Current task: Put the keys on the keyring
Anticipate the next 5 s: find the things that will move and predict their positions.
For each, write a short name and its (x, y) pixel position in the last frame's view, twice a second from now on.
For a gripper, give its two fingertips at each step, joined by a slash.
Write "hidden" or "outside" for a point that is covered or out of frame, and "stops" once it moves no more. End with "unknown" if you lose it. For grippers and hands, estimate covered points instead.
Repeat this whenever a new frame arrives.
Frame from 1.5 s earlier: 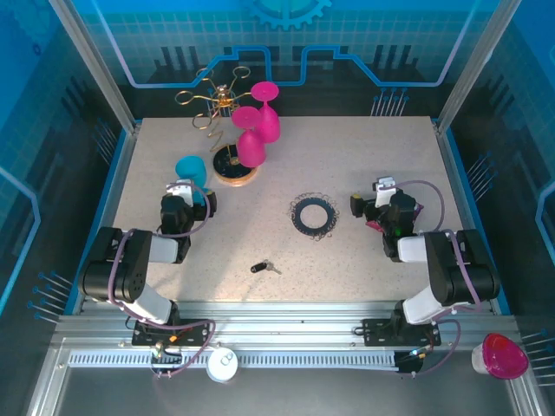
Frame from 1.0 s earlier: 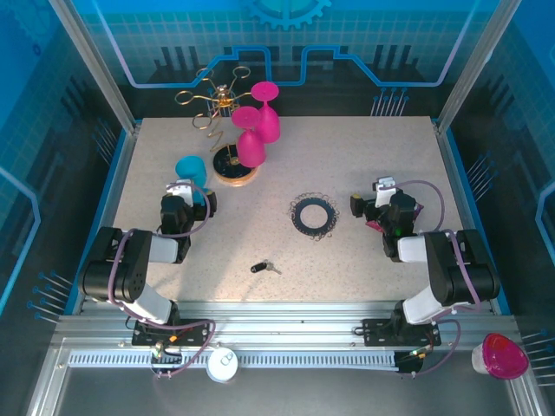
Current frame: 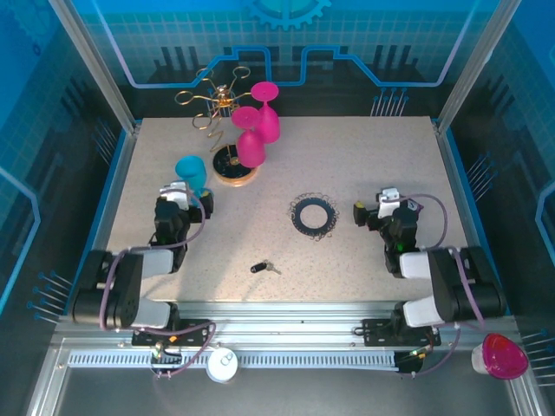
metal ring plate with keyrings: (313, 216) (313, 216) (313, 216) (313, 216) (313, 216) (313, 216) (313, 216) (314, 216) (308, 224) (303, 225) (302, 225)
robot's left gripper: (175, 194)/(205, 193) (169, 191)/(200, 188) (218, 218)/(244, 215) (270, 224)/(295, 224) (294, 219)/(310, 219) (302, 234)/(315, 235) (304, 238)/(311, 239) (310, 236)/(312, 236) (298, 244)/(298, 244) (280, 237)/(292, 239) (276, 229)/(290, 231)
robot's right gripper: (360, 202)/(390, 197) (371, 190)/(396, 194) (335, 217)/(350, 221) (336, 227)/(344, 229) (349, 233)/(358, 235) (355, 238)/(363, 241) (354, 239)/(363, 242) (354, 239)/(363, 242) (344, 241)/(352, 243) (324, 240)/(333, 240) (327, 245)/(335, 246)

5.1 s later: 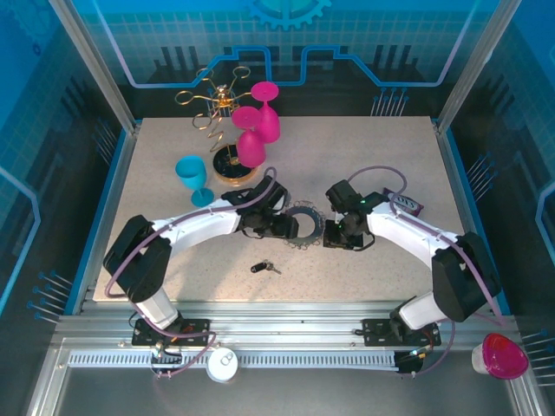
robot's left gripper: (279, 232)/(293, 233) (292, 236)/(303, 234) (293, 242)/(301, 238) (295, 246)/(300, 243) (290, 245)/(296, 241) (298, 230)/(307, 229) (300, 234)/(310, 235) (302, 239)/(310, 240) (304, 241)/(308, 242) (307, 241)/(307, 241) (308, 226)/(308, 226)
robot's right gripper: (329, 245)/(336, 246) (334, 243)/(341, 245) (335, 244)/(341, 246) (337, 241)/(344, 243) (336, 239)/(343, 240) (340, 237)/(346, 238) (346, 241)/(352, 242) stops

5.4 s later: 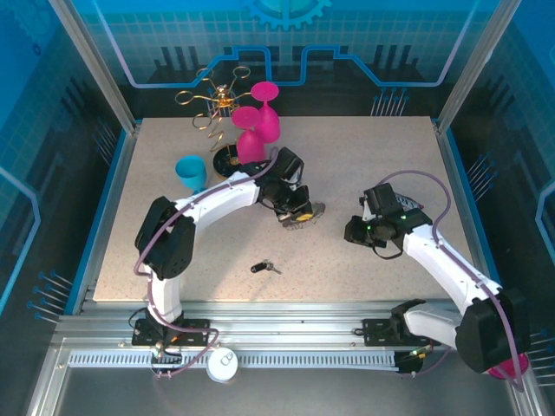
metal ring plate with keyrings: (304, 216) (317, 220) (319, 200) (324, 195) (324, 193) (325, 193) (325, 195) (323, 200) (323, 209) (325, 212) (320, 217)
robot's left gripper: (309, 216)/(309, 216) (315, 201)/(315, 200) (321, 191)/(321, 191) (324, 184)/(325, 183) (326, 181)/(326, 181) (326, 181)/(326, 181) (326, 181)/(326, 181) (326, 181)/(326, 181) (322, 190)/(327, 178) (298, 200)/(310, 183) (279, 178)/(295, 183)
robot's right gripper: (348, 235)/(354, 236) (334, 221)/(341, 222) (323, 212)/(328, 215) (329, 200)/(331, 204) (330, 190)/(331, 195) (331, 188)/(331, 192) (329, 190)/(329, 193) (328, 192)/(328, 193) (328, 197)/(328, 197) (332, 201)/(332, 201) (322, 199)/(322, 199)

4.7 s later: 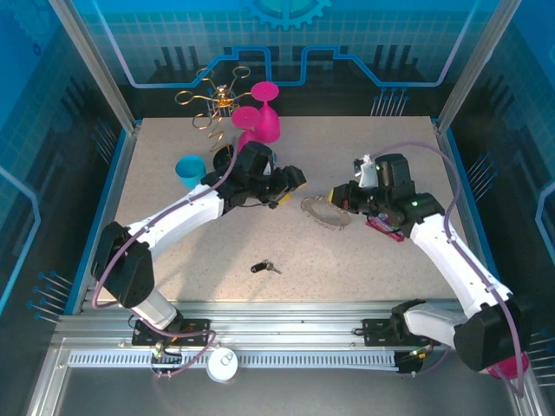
metal ring plate with keyrings: (326, 212) (317, 219) (308, 227) (301, 234) (299, 241) (295, 235) (290, 231) stops
robot's left gripper: (290, 195)/(304, 183) (279, 187)/(291, 199) (294, 200)/(295, 209) (294, 213)/(295, 221) (295, 217)/(295, 223) (295, 215)/(295, 221) (294, 217)/(294, 218) (291, 216)/(291, 216) (289, 219)/(289, 219) (289, 218)/(289, 218) (278, 205)/(279, 217)
robot's right gripper: (330, 197)/(331, 197) (321, 199)/(321, 199) (310, 210)/(311, 209) (304, 215)/(304, 215) (298, 216)/(298, 216) (296, 215)/(297, 214) (295, 215)/(295, 214) (303, 221)/(306, 208) (296, 221)/(297, 214) (292, 218)/(293, 218) (293, 218)/(293, 217)

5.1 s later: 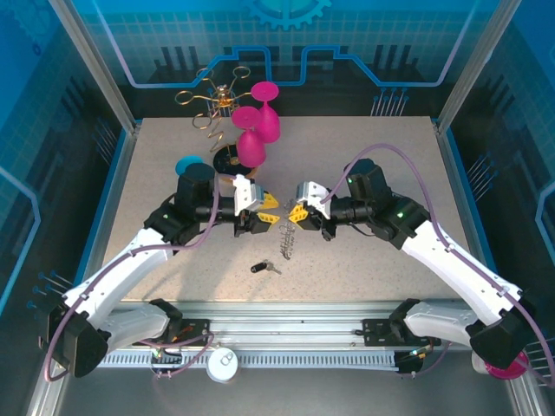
metal ring plate with keyrings: (288, 230) (286, 230) (279, 235) (278, 232) (282, 235) (282, 235) (280, 233) (280, 231) (279, 231) (278, 232) (271, 226)
robot's left gripper: (278, 206)/(280, 218) (281, 209)/(281, 219) (282, 210)/(282, 213) (283, 215)/(283, 216) (283, 218)/(283, 218) (283, 218)/(283, 218) (276, 208)/(278, 220) (279, 213)/(280, 221) (280, 217)/(280, 218) (279, 215)/(279, 216) (270, 203)/(271, 203)
robot's right gripper: (292, 218)/(292, 217) (289, 215)/(289, 214) (285, 214)/(285, 213) (287, 217)/(289, 205) (290, 220)/(290, 212) (287, 219)/(287, 218) (287, 219)/(287, 218) (285, 220)/(285, 219) (284, 218)/(284, 217) (285, 219)/(288, 203) (306, 226)/(315, 214)

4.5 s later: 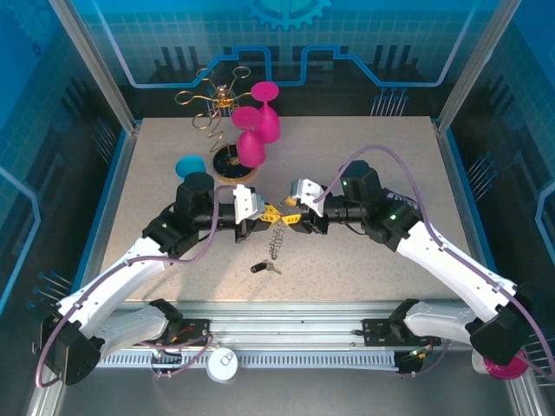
metal ring plate with keyrings: (277, 232) (271, 226) (264, 221) (257, 215) (259, 216) (260, 215) (260, 216) (259, 217) (260, 217) (261, 217) (266, 222)
key with black tag: (265, 267) (265, 267) (265, 267) (265, 267) (263, 264) (276, 262) (287, 262) (292, 264) (292, 263) (296, 261) (300, 251)
robot's left gripper: (279, 215)/(279, 216) (271, 203)/(271, 203) (254, 201)/(254, 201) (249, 198)/(249, 199) (249, 198)/(249, 199) (249, 199)/(249, 199) (251, 199)/(252, 199) (252, 199)/(252, 199) (252, 199)/(252, 199) (252, 199)/(252, 199) (256, 203)/(256, 203)
robot's right gripper: (284, 219)/(287, 204) (307, 224)/(316, 213) (274, 284)/(278, 268) (268, 267)/(275, 255) (266, 260)/(269, 256) (276, 258)/(276, 258) (298, 265)/(299, 264) (299, 266)/(299, 266) (297, 268)/(298, 266) (295, 267)/(296, 267) (307, 245)/(307, 245)

